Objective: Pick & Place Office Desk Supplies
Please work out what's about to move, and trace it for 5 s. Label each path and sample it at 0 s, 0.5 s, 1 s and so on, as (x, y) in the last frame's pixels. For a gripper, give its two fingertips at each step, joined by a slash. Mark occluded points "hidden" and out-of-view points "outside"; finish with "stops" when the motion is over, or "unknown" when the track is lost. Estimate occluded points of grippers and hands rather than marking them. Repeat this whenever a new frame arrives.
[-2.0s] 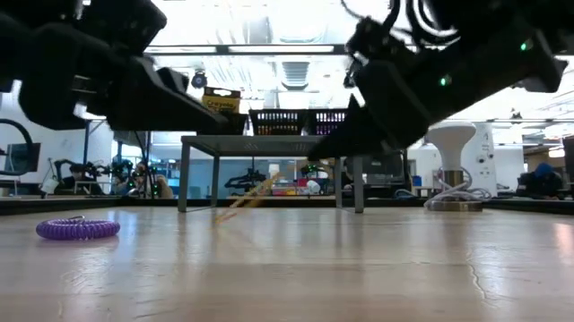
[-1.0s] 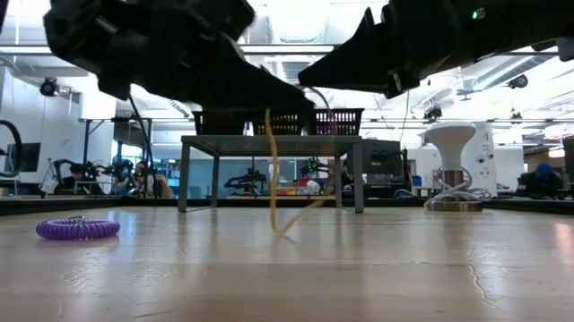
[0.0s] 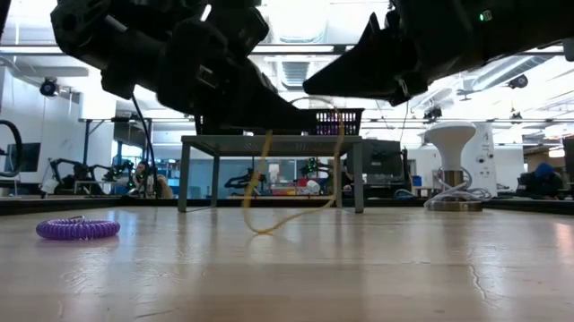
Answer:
yellow rubber band: (293, 165) (233, 84) (253, 84) (271, 110) (279, 123) stops
purple spiral wristband: (78, 229) (78, 229) (78, 229) (78, 229) (78, 229) (78, 229) (78, 229) (78, 229) (82, 230) (152, 169) (218, 115)
robot's left gripper: (316, 125)/(316, 125) (285, 54)/(285, 54) (284, 48)/(284, 48) (283, 88)/(286, 88) (259, 86)/(263, 85) (206, 96)/(200, 96) (93, 162)/(70, 161) (112, 190)/(79, 188) (116, 236)/(98, 242) (174, 164)/(172, 165) (226, 117)/(226, 117)
robot's right gripper: (306, 88)/(306, 89) (350, 154)/(354, 155) (359, 165)/(361, 164) (360, 164)/(362, 163) (360, 164)/(362, 163) (355, 158)/(357, 158) (350, 154)/(353, 155) (347, 156)/(350, 156) (347, 156)/(350, 156) (342, 161)/(345, 161) (285, 160)/(294, 163)

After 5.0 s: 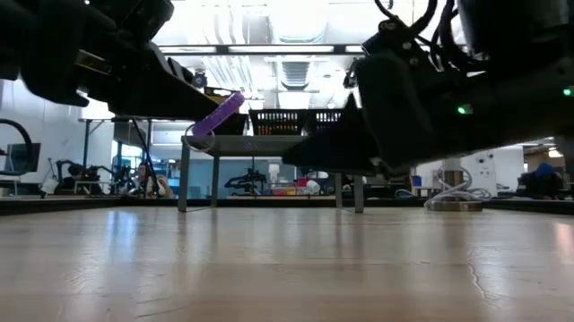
purple spiral wristband: (218, 115) (221, 131) (231, 140) (322, 60) (331, 124) (331, 124) (331, 124) (331, 124) (331, 124) hidden hidden
black spiral wristband: hidden hidden hidden hidden hidden hidden hidden (3, 234) (139, 183) (212, 155) (236, 165)
robot's left gripper: (226, 117)/(226, 117) (227, 126)/(227, 126) (227, 128)/(224, 131) (183, 100)/(156, 107) (53, 124)/outside (18, 149)/outside outside outside (124, 152)/(122, 152) (215, 135)/(214, 135) (211, 148)/(210, 148)
robot's right gripper: (285, 160)/(294, 163) (213, 108)/(233, 125) (235, 138)/(236, 138) (324, 57)/(325, 57) (333, 106)/(339, 106) (319, 47)/(330, 52) (328, 24)/(335, 37) (273, 56)/(286, 56) (290, 152)/(299, 141) (265, 165)/(281, 169) (222, 153)/(233, 158)

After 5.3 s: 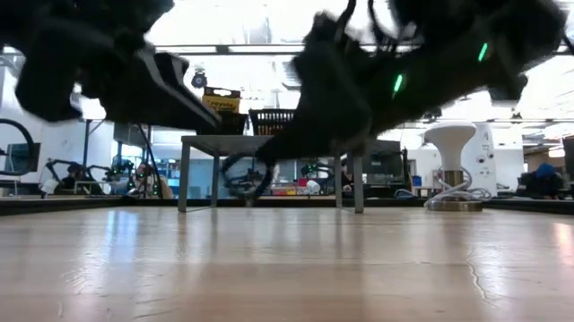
black spiral wristband: (247, 175) (303, 139) (337, 121) stops
robot's left gripper: (220, 125)/(213, 130) (202, 103)/(189, 101) (199, 108)/(188, 107) (199, 108)/(189, 107) (232, 78)/(228, 69) (202, 43)/(202, 43) (139, 52)/(139, 52) (141, 80)/(140, 79) (142, 78)/(141, 78) (143, 84)/(142, 83) (143, 84)/(142, 83)
robot's right gripper: (254, 161)/(255, 161) (337, 72)/(338, 72) (335, 111)/(341, 112) (389, 49)/(386, 60) (496, 41)/(495, 41) (483, 55)/(483, 55) (476, 62)/(476, 62) (476, 63)/(476, 63) (476, 63)/(476, 63) (476, 63)/(476, 63) (477, 58)/(477, 58)

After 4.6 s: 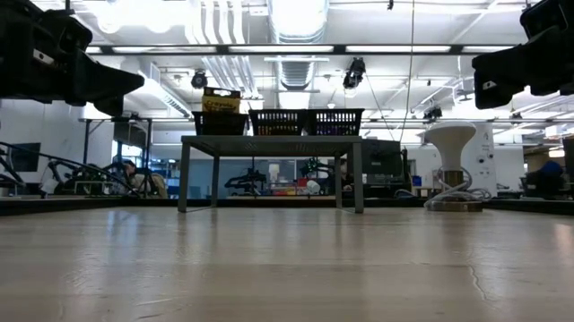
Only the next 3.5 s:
robot's right gripper: (476, 63)/(476, 63) (477, 59)/(477, 59) (452, 79)/(452, 79) (450, 86)/(450, 86) stops

